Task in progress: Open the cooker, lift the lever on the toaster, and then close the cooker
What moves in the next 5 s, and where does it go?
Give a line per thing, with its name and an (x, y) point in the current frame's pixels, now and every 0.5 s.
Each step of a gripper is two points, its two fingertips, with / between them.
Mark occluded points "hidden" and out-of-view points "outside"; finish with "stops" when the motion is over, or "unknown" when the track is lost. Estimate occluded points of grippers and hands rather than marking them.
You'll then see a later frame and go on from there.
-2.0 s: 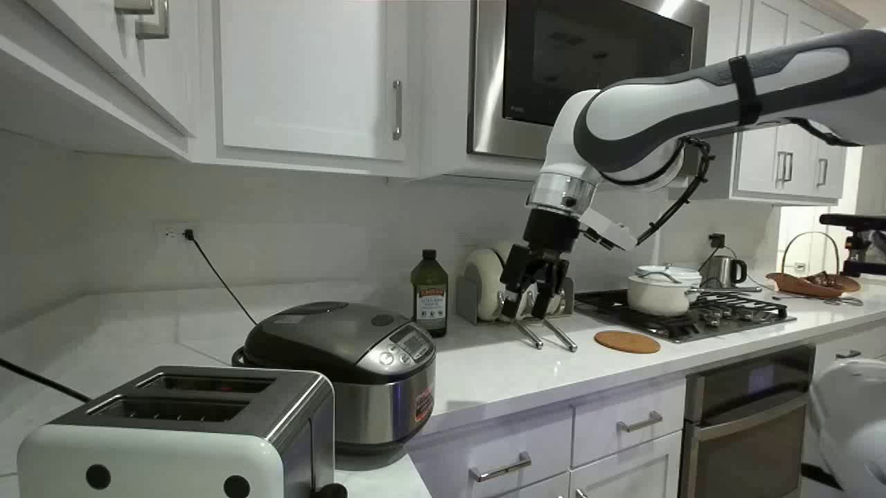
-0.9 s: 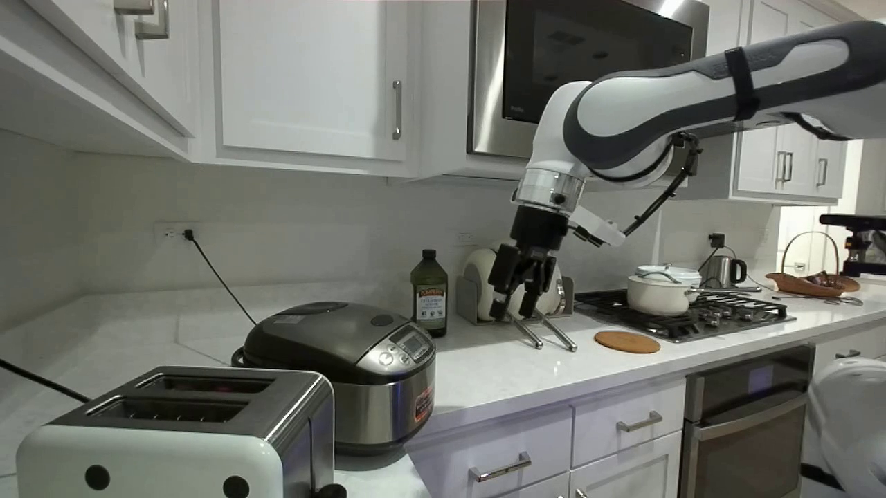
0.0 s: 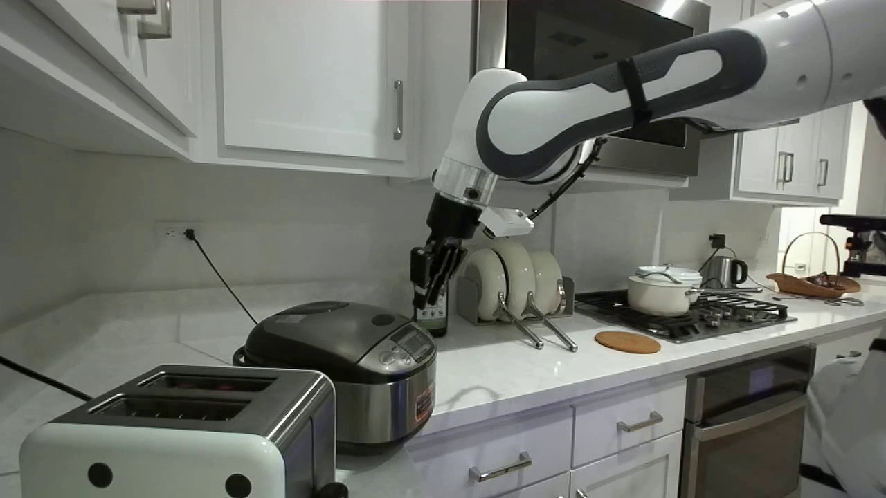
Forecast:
dark grey rice cooker lid: (328, 333) (328, 333) (325, 333) (322, 329) (320, 318) (317, 306) (311, 291) stops
gripper: (429, 302)/(418, 306) (395, 304)/(395, 304) (370, 318)/(370, 318) (366, 318)/(365, 318) (363, 310)/(363, 310) (344, 271)/(343, 272) (335, 243)/(335, 243) (355, 222)/(354, 222) (385, 224)/(385, 224) (391, 245)/(391, 245) (425, 253)/(403, 252)

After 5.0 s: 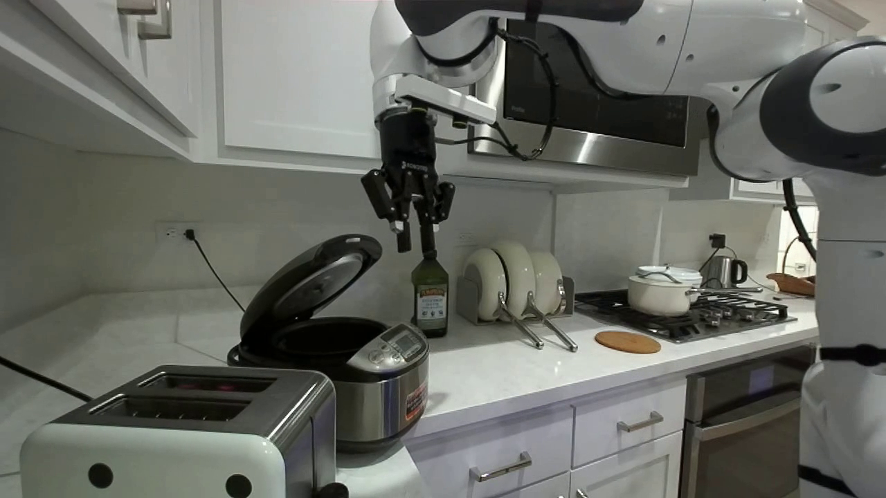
gripper: (425, 253)/(403, 252) (474, 230)/(431, 226) (502, 273)/(473, 275) (528, 342)/(518, 356) (580, 386)/(584, 403) (601, 428)/(623, 460) (572, 440)/(603, 480) (495, 475)/outside outside outside outside

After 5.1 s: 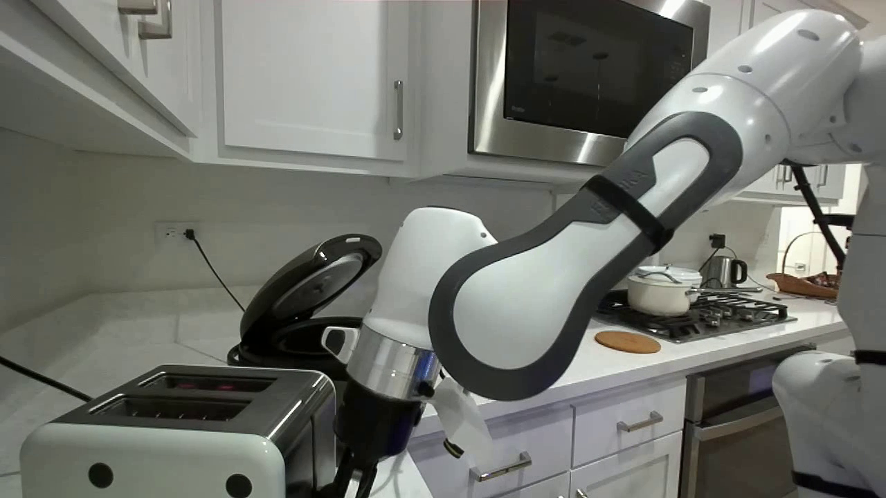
black toaster lever: (331, 492) (331, 492) (331, 492) (331, 476) (331, 454) (330, 446) (330, 441) stops
gripper: outside outside outside outside outside (387, 497)/(387, 497) (443, 434)/(443, 435) (453, 382)/(453, 382) (455, 356)/(455, 356) (453, 326)/(453, 326) (462, 321)/(446, 321)

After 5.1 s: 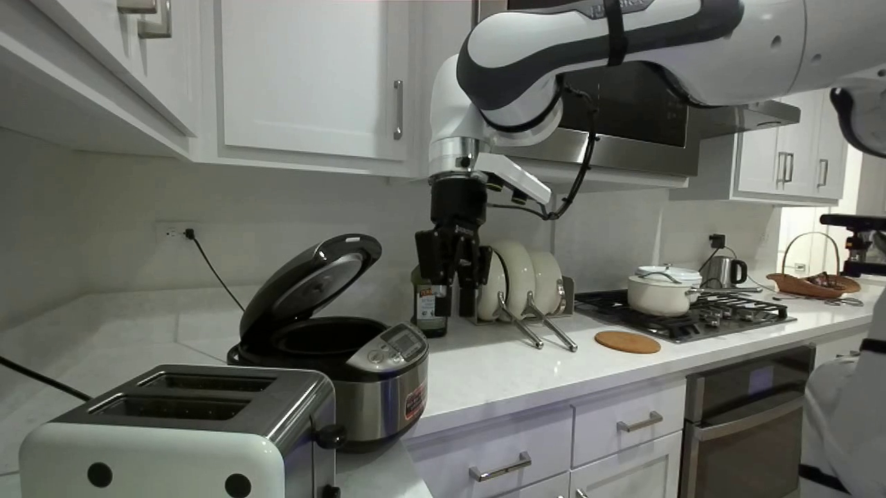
gripper: (464, 317)/(442, 317) (461, 281)/(422, 274) (453, 234)/(417, 222) (430, 217)/(400, 216) (393, 201)/(359, 206) (381, 188)/(347, 195) (362, 187)/(327, 193) (341, 194)/(304, 200) (321, 211)/(288, 216) (291, 220)/(279, 222) (285, 224)/(285, 224)

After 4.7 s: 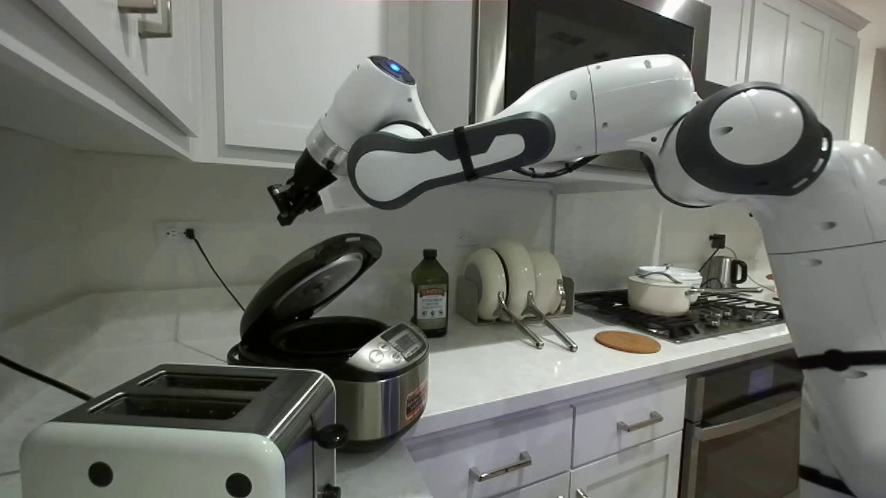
dark grey rice cooker lid: (309, 285) (310, 287) (312, 289) (314, 293) (317, 305) (320, 320) (322, 332) stops
gripper: (285, 220)/(281, 221) (291, 229)/(290, 229) (305, 248)/(304, 248) (314, 260)/(313, 260) (324, 276)/(324, 276) (334, 296)/(334, 296) (339, 310)/(339, 310) (339, 310)/(339, 310) (339, 311)/(339, 311) (340, 311)/(337, 311) (347, 312)/(317, 317)

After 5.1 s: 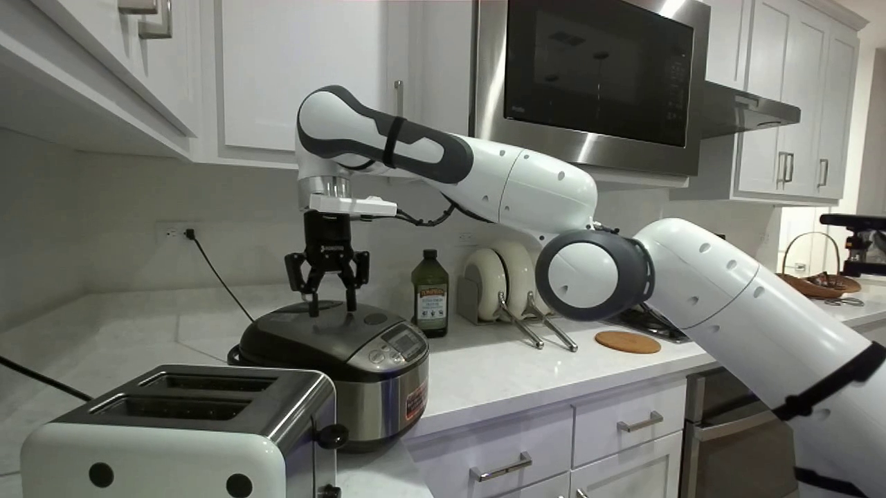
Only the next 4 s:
gripper: (349, 312)/(315, 317) (360, 292)/(312, 297) (365, 259)/(315, 259) (371, 234)/(321, 231) (381, 204)/(331, 195) (382, 186)/(332, 171) (396, 166)/(347, 148) (422, 125)/(375, 100) (421, 128)/(373, 103)

